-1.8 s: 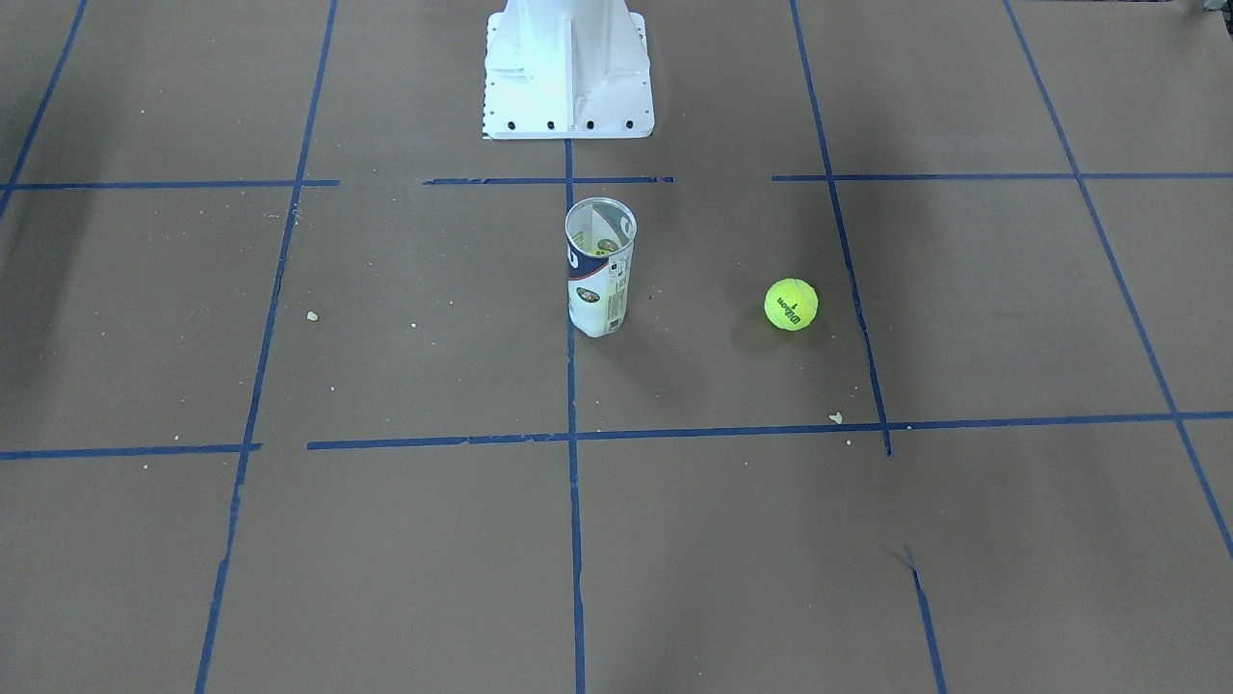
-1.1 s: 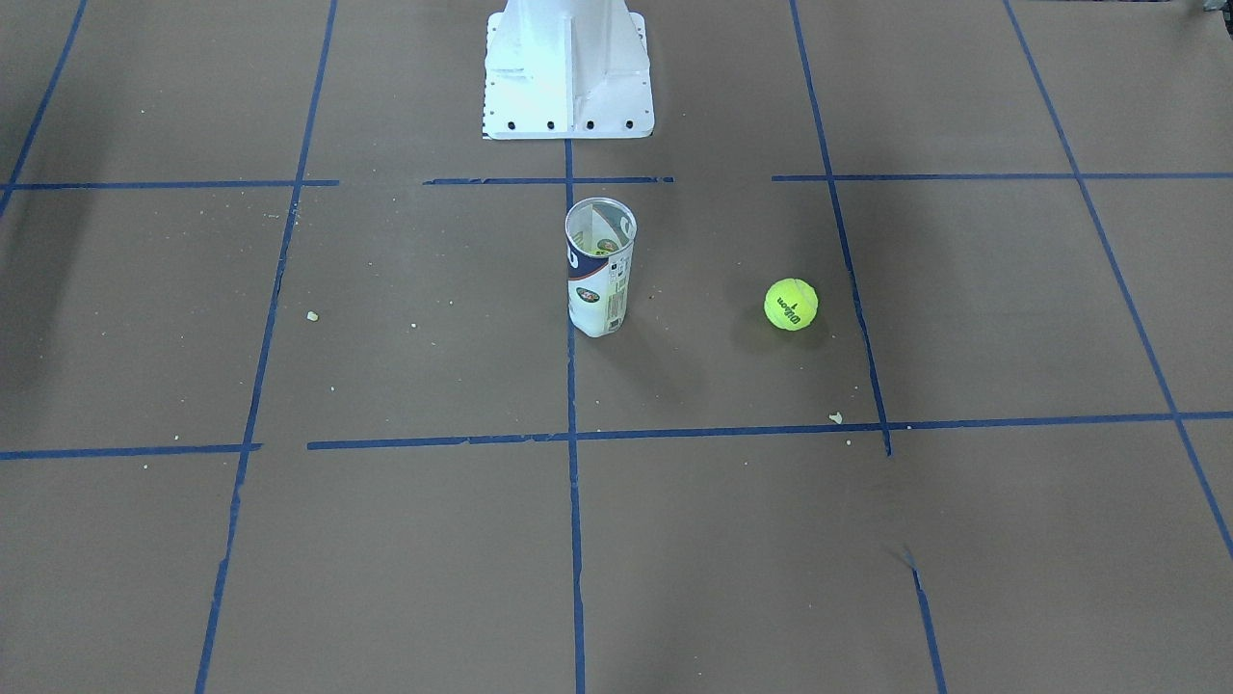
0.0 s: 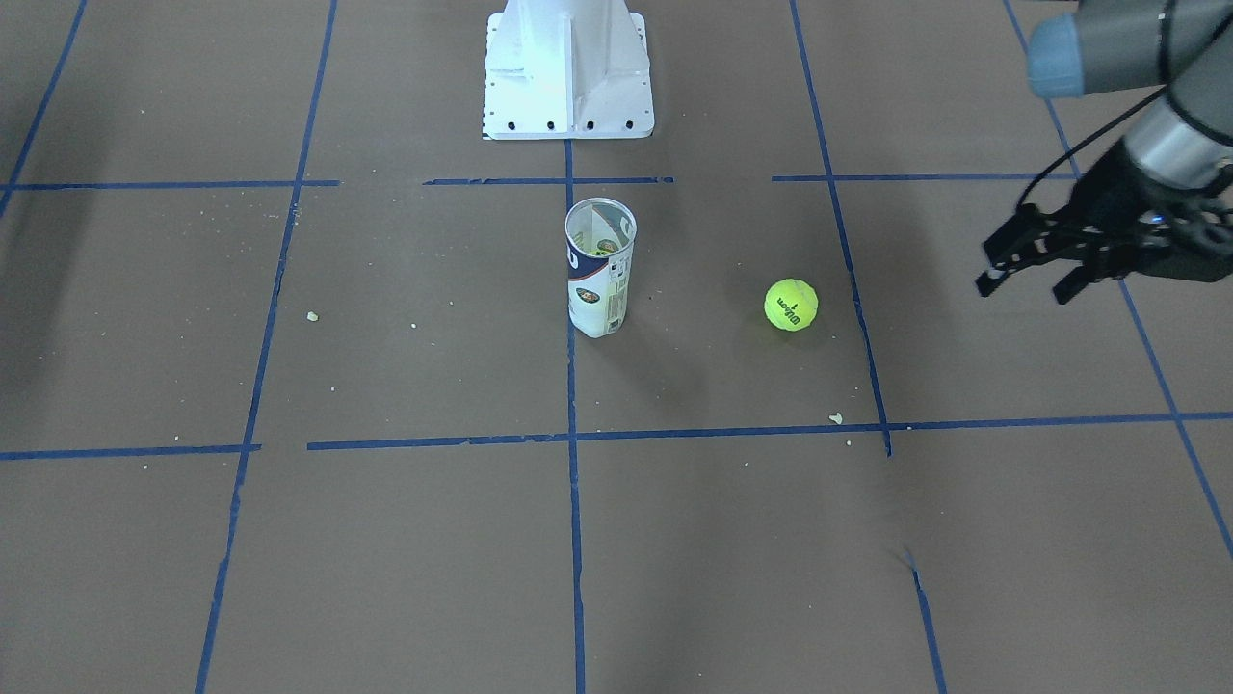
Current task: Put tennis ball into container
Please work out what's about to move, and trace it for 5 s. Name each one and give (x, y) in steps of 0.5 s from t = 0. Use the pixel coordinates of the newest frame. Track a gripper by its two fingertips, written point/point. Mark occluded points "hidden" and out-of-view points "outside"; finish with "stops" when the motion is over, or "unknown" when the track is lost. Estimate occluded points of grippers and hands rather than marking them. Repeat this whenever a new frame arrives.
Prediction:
yellow tennis ball: (790, 305) (790, 305) (790, 305) (790, 305) (790, 305) (790, 305) (790, 305) (791, 303) (813, 271) (830, 223) (795, 199)
robot's left gripper: (1053, 299)/(981, 292) (887, 295)/(819, 296) (848, 291)/(782, 297) (837, 295)/(773, 300) (828, 301)/(765, 307) (826, 310)/(765, 316) (824, 312)/(763, 317) (809, 312)/(766, 316) (817, 288)/(772, 291) (868, 237)/(816, 245) (819, 192)/(765, 199)

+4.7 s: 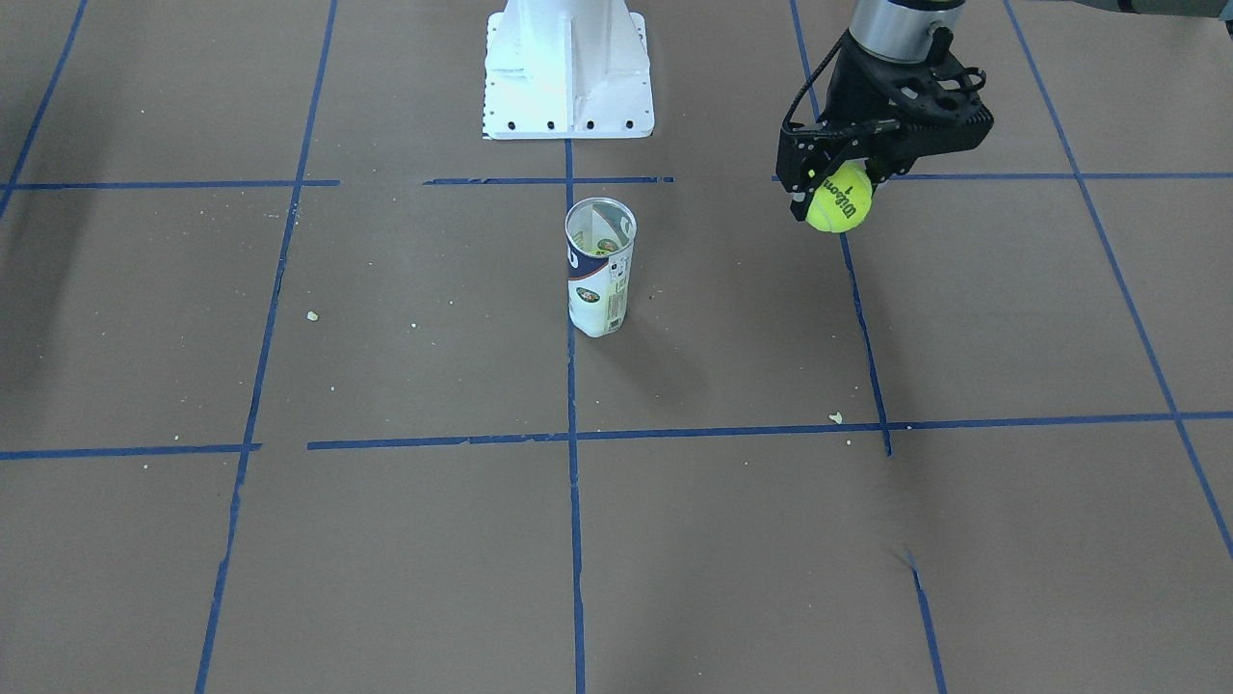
yellow tennis ball: (836, 199) (762, 199) (689, 199) (615, 199) (606, 213) (602, 229) (599, 238) stops
robot's left gripper: (860, 213)/(806, 222) (777, 185)/(723, 192) (692, 195)/(636, 204) (635, 203)/(581, 216) (623, 209)/(570, 223) (623, 207)/(567, 221) (636, 199)/(559, 217) (688, 194)/(609, 203) (876, 240)/(792, 238) (1131, 266)/(1039, 259) outside/(1221, 225)

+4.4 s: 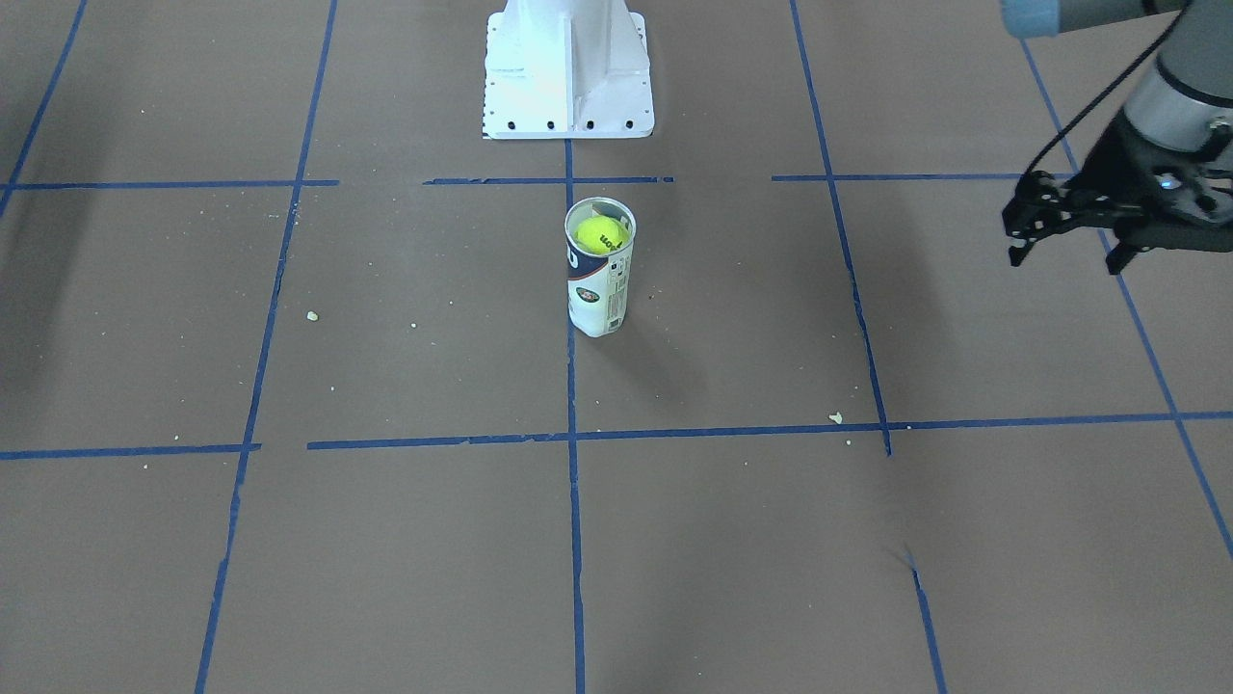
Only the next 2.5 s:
robot's left gripper: (1107, 268)/(1015, 261) outside/(1206, 229) outside outside outside outside

